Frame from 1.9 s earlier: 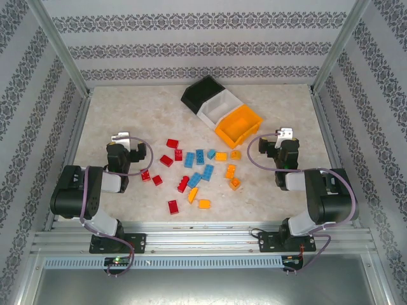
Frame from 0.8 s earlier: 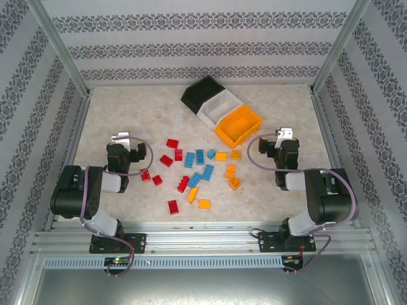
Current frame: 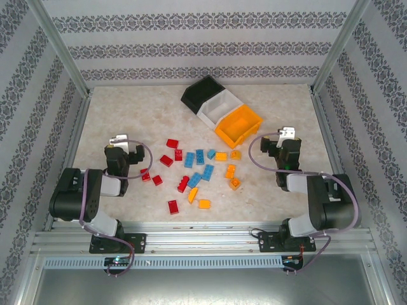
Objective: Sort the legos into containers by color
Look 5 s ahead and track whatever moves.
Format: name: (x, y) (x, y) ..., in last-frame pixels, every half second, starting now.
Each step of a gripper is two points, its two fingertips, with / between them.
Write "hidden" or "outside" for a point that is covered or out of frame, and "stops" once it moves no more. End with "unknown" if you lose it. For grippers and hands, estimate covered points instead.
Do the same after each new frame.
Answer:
orange square brick: (235, 184) (235, 184) (235, 184) (235, 184) (235, 184) (235, 184) (235, 184) (235, 185) (239, 184) hidden (242, 129)
robot's left gripper: (115, 145)/(137, 143) (102, 128)/(125, 122) (118, 146)/(139, 138) (150, 173)/(171, 169) (156, 180)/(176, 176) (155, 185)/(175, 180) (153, 187)/(173, 182) (154, 190)/(173, 183) (157, 190)/(176, 182) (159, 188)/(178, 181) (155, 192)/(175, 187)
robot's right gripper: (267, 136)/(290, 138) (276, 127)/(298, 134) (262, 148)/(282, 158) (246, 171)/(267, 180) (241, 181)/(259, 187) (229, 183)/(247, 185) (225, 186)/(240, 183) (228, 187)/(239, 184) (234, 187)/(241, 186) (246, 156)/(251, 159) (239, 127)/(244, 131)

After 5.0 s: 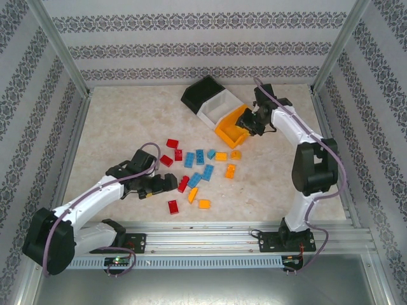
orange square brick: (242, 129) (236, 129) (230, 128) hidden hidden (230, 128) stops
orange long brick: (230, 171) (230, 171) (230, 171) (230, 171) (231, 171) (235, 160) (243, 128) (241, 124) (239, 128) (237, 133) hidden
robot's left gripper: (155, 192)/(175, 187) (151, 194)/(172, 189) (164, 170)/(184, 165) (161, 178)/(181, 173) (158, 179)/(178, 174) (158, 181)/(178, 175) (162, 177)/(181, 171) (159, 179)/(178, 173) (163, 175)/(182, 169) stops
robot's right gripper: (239, 127)/(244, 131) (236, 124)/(248, 132) (230, 155)/(247, 160) (219, 173)/(236, 176) (225, 175)/(236, 176) (228, 167)/(234, 168) (238, 123)/(243, 127) (238, 117)/(246, 124) (237, 135)/(252, 142) (232, 158)/(246, 160) (233, 156)/(243, 157)

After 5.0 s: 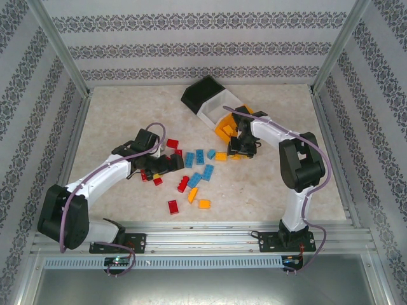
orange rounded brick: (237, 155) (237, 156) (238, 156) (238, 156) (238, 156) (239, 156) (241, 140) (242, 120) (242, 122) stops
robot's left gripper: (163, 174)/(182, 168) (163, 175)/(181, 168) (162, 176)/(180, 170) (160, 178)/(179, 171) (160, 178)/(178, 172) (159, 178)/(178, 171) (160, 178)/(178, 171) (147, 175)/(166, 167) (173, 171)/(191, 170) (188, 190)/(200, 194) (186, 198)/(194, 201)
robot's right gripper: (233, 156)/(243, 157) (236, 155)/(241, 156) (238, 148)/(249, 150) (235, 159)/(249, 159) (233, 156)/(243, 156) (237, 158)/(242, 158) (241, 137)/(246, 138) (239, 116)/(248, 118) (236, 141)/(249, 144) (239, 162)/(251, 166) (239, 159)/(251, 164)

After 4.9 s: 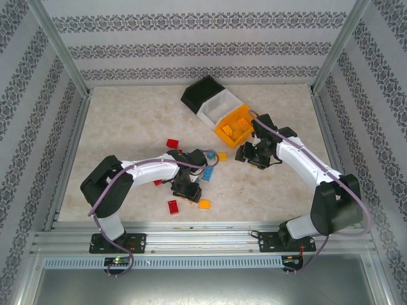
orange curved wedge brick: (193, 194) (193, 194) (211, 147) (230, 128) hidden hidden hidden hidden hidden hidden hidden
robot's left gripper: (185, 198)/(194, 201) (188, 198)/(193, 199) (209, 150)/(213, 149) (234, 124)/(238, 122) (232, 126)/(241, 121) (186, 149)/(199, 145) (157, 172)/(171, 167) (156, 175)/(169, 169) stops
robot's right gripper: (239, 160)/(251, 165) (242, 157)/(254, 162) (251, 166)/(262, 173) (252, 168)/(262, 176) (251, 170)/(262, 177) (232, 174)/(247, 179) (215, 158)/(230, 160) (215, 159)/(229, 160) (217, 156)/(230, 157) (216, 155)/(227, 155) (218, 154)/(226, 154)

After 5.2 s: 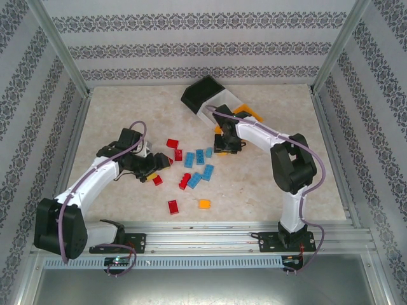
orange rectangular brick: (223, 151) (239, 128) (235, 128) hidden (233, 130) (233, 130) (233, 130) (233, 130) hidden (233, 130) (233, 130)
orange rectangular brick: (204, 204) (204, 204) (204, 204) (204, 204) (204, 204) (204, 204) (205, 205) hidden hidden (240, 126) (240, 126)
robot's left gripper: (157, 175)/(169, 167) (158, 174)/(170, 166) (157, 178)/(170, 170) (158, 175)/(171, 167) (152, 174)/(166, 165) (150, 178)/(163, 169) (148, 180)/(162, 170) (148, 181)/(162, 171) (150, 185)/(166, 177) (148, 186)/(166, 177) (145, 179)/(163, 167)
robot's right gripper: (219, 152)/(228, 152) (233, 132)/(240, 133) (239, 115)/(251, 119) (216, 169)/(234, 169) (203, 198)/(221, 198) (198, 205)/(214, 204) (200, 208)/(210, 207) (209, 190)/(218, 190) (233, 122)/(241, 125) (238, 114)/(250, 120) (238, 118)/(252, 124)

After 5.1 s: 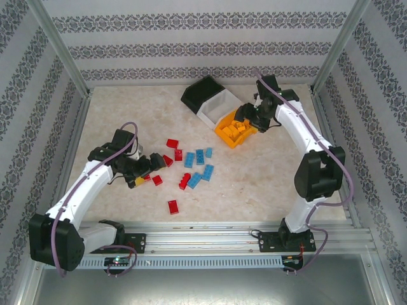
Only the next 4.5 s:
orange square brick: (228, 131) (228, 131) (228, 131) (228, 131) (228, 131) (228, 131) (228, 131) (228, 131) (237, 140) (241, 148)
orange long brick: (237, 134) hidden hidden hidden hidden (237, 134) (237, 134) (237, 134) (247, 142) (251, 150)
orange rounded brick: (247, 123) hidden hidden hidden hidden (247, 123) (247, 123) (247, 123) (255, 130) (260, 137)
orange curved wedge brick: (234, 124) (233, 123) hidden hidden (234, 123) (234, 123) (234, 123) (234, 123) (242, 130) (246, 137)
orange rectangular brick: (233, 130) (233, 130) hidden hidden (233, 130) (233, 130) (233, 130) (233, 130) (242, 139) (247, 146)
orange rectangular brick: (240, 126) hidden hidden hidden (240, 126) (240, 126) (240, 126) (240, 126) (248, 134) (253, 141)
red rectangular brick: (145, 175) (145, 175) (145, 175) (145, 174) (146, 173) (170, 142) (202, 113) (219, 108) (225, 122) (230, 131)
orange bin: (238, 126) (238, 126) (238, 126) (238, 126) (238, 126) (238, 126) (238, 126) (238, 126) (247, 134) (253, 141)
white bin: (219, 109) (219, 109) (219, 109) (219, 109) (219, 109) (219, 109) (219, 109) (219, 109) (227, 119) (231, 126)
black bin: (202, 94) (202, 94) (202, 94) (202, 94) (202, 94) (202, 94) (202, 94) (202, 94) (207, 104) (210, 111)
robot's left gripper: (145, 180)/(163, 168) (142, 165)/(161, 155) (136, 181)/(153, 173) (140, 180)/(153, 176) (141, 180)/(147, 178) (163, 144)/(168, 140) (206, 116)/(209, 111) (219, 105)/(222, 100) (226, 119)/(228, 114) (228, 134)/(232, 126)
robot's right gripper: (238, 121)/(252, 128) (221, 151)/(236, 156) (215, 158)/(229, 162) (209, 162)/(223, 166) (210, 160)/(224, 165) (241, 152)/(252, 161) (247, 160)/(257, 170) (251, 163)/(260, 175) stops

